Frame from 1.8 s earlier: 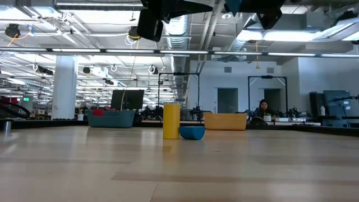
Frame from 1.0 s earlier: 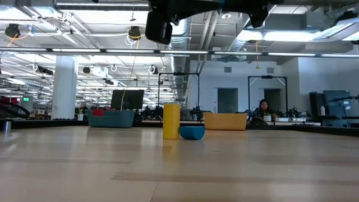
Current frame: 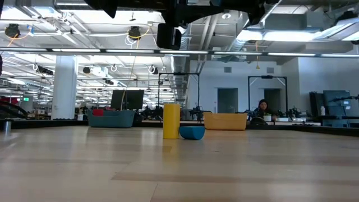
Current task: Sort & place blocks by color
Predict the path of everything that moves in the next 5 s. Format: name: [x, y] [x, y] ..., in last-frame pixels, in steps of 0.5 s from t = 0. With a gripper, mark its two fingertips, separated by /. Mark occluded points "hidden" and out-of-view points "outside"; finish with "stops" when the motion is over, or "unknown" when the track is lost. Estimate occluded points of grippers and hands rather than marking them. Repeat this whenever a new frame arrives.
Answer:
blue block: [213, 1] [213, 0] [214, 0] [216, 1] [209, 5] [110, 20] hidden hidden hidden hidden hidden
blue half-cylinder block: [192, 132] [192, 132] [192, 132] [192, 132] [192, 132] [192, 132] [192, 132] [190, 132] [156, 128] [150, 130] [150, 130]
yellow cylinder block: [171, 121] [171, 121] [171, 121] [171, 121] [171, 121] [171, 121] [171, 121] [171, 121] [135, 121] [129, 120] [129, 120]
robot's left gripper: [224, 7]/outside [224, 5]/outside [224, 11]/outside [225, 6]/outside [221, 11]/outside [152, 44]/[157, 32] outside outside outside [78, 37]/[80, 25] [94, 26]/[94, 17]
robot's right gripper: outside/[211, 4] outside outside outside [208, 3]/[207, 9] [223, 59]/[229, 66] [202, 97]/[212, 104] [184, 136]/[194, 137] [184, 130]/[186, 130] [156, 101]/[162, 105] [150, 97]/[163, 104]

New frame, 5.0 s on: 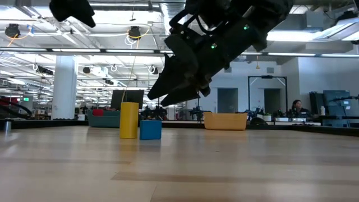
blue half-cylinder block: [150, 130] [150, 130] [150, 130] [151, 130] [153, 129] [152, 127] [162, 95] [179, 41] [187, 11] [186, 7] [185, 3]
robot's left gripper: [94, 26]/[94, 17] [119, 46]/[117, 40] [130, 51]/[125, 44] [127, 65]/[121, 59] [121, 83]/[116, 75] [112, 85]/[108, 78] [133, 70]/[135, 58] [166, 30]/[168, 12] [197, 15]/outside [198, 5]/outside outside
robot's right gripper: [150, 97]/[163, 104] [151, 97]/[165, 105] [154, 99]/[170, 107] [140, 110]/[161, 120] [131, 128]/[151, 136] [135, 136]/[151, 140] [151, 103]/[158, 106] [175, 29]/[180, 33] [181, 13]/[186, 17] [177, 12]/[182, 15] [183, 13]/[187, 13]

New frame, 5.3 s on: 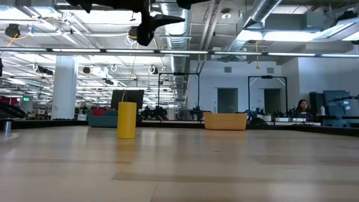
blue half-cylinder block: [184, 1] [177, 8] [136, 24] [20, 25] hidden hidden hidden hidden hidden hidden hidden
yellow cylinder block: [127, 120] [127, 120] [127, 120] [127, 120] [127, 120] [131, 120] [131, 120] [107, 120] stops
robot's left gripper: [184, 20]/outside [188, 13]/outside [155, 45]/[158, 37] outside outside outside [45, 61]/[47, 43] [104, 38]/[114, 26] [118, 54]/[128, 45] [132, 40]/[139, 31] [128, 41]/[136, 30]
robot's right gripper: [179, 3]/[184, 2] [175, 5]/[179, 4] [170, 2]/[181, 8] [133, 58]/[143, 71] [111, 90]/[122, 96] [123, 103]/[132, 108] [144, 119]/[146, 120] [193, 73]/[193, 73] [192, 64]/[191, 68] [128, 92]/[127, 102] [102, 120]/[105, 128]

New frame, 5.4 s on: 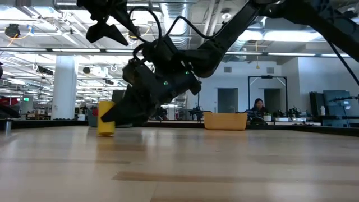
yellow cylinder block: [107, 118] [154, 111] [201, 104] [231, 101] [253, 114] [253, 119] stops
yellow basket: [225, 121] [240, 121] [256, 122] [262, 122] stops
robot's left gripper: [128, 44]/[135, 34] [132, 35]/[138, 25] [152, 30]/[157, 22] [149, 29]/[153, 20] [145, 29]/[150, 21] [149, 17]/[153, 8] outside outside outside [127, 24]/[127, 24] [119, 47]/[119, 47]
robot's right gripper: [105, 118]/[106, 121] [167, 89]/[168, 91] [218, 112]/[220, 112] [227, 98]/[230, 98] [252, 117]/[255, 117] [242, 80]/[250, 82] [226, 6]/[226, 10] outside outside [280, 7]/[280, 7] [286, 20]/[286, 21]

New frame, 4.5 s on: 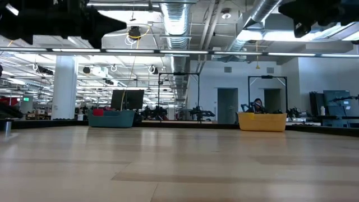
robot's left gripper: [127, 24]/[127, 24] [119, 47]/[119, 47] [115, 55]/[115, 55] [112, 53]/[112, 53] [98, 49]/[98, 49] [94, 58]/[94, 58] [93, 53]/[93, 53] stops
robot's right gripper: [280, 7]/[280, 7] [286, 20]/[286, 21] [288, 39]/[287, 40] [286, 41]/[285, 41] [289, 40]/[288, 40] [289, 42]/[289, 42] [289, 46]/[289, 46] [289, 48]/[288, 49] stops

